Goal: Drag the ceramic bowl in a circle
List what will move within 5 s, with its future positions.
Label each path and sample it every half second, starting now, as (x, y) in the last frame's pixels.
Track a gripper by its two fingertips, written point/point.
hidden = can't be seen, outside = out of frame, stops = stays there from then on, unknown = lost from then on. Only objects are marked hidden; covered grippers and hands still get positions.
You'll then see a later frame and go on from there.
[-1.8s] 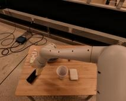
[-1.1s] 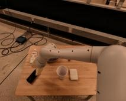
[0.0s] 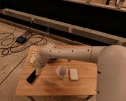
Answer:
dark ceramic bowl: (52, 55) (52, 55) (52, 55) (52, 55) (52, 55) (52, 55) (52, 55) (52, 55) (52, 55) (57, 56) (59, 55)
robot's right gripper: (36, 77)/(32, 66) (36, 77)/(32, 66) (36, 77)/(32, 66) (39, 75)/(35, 64) (48, 70)/(44, 61) (53, 66)/(49, 58) (55, 66)/(51, 58) (54, 65)/(52, 60) (55, 62)/(54, 61) (59, 62)/(59, 62) (61, 61)/(61, 60)

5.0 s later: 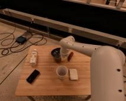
dark ceramic bowl: (59, 55) (53, 53) (44, 55) (44, 59) (49, 60) (55, 60) (61, 60) (58, 56) (54, 53) (45, 55) (43, 59)
white plastic bottle: (34, 58) (34, 58) (32, 58) (31, 58) stops
robot's right gripper: (61, 61)/(61, 60) (55, 58)/(55, 58) (47, 61)/(47, 60) (47, 65)/(47, 65) (53, 69)/(52, 68) (59, 69)/(59, 68) (63, 66)/(63, 65) (62, 61)/(62, 61) (55, 58)/(55, 57) (47, 59)/(46, 58) (46, 63)/(46, 63)

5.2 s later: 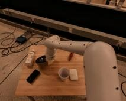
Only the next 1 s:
dark ceramic bowl: (44, 61) (52, 62) (56, 60)
robot's right gripper: (48, 65)/(48, 65) (55, 68)/(55, 67) (58, 65)/(58, 65)

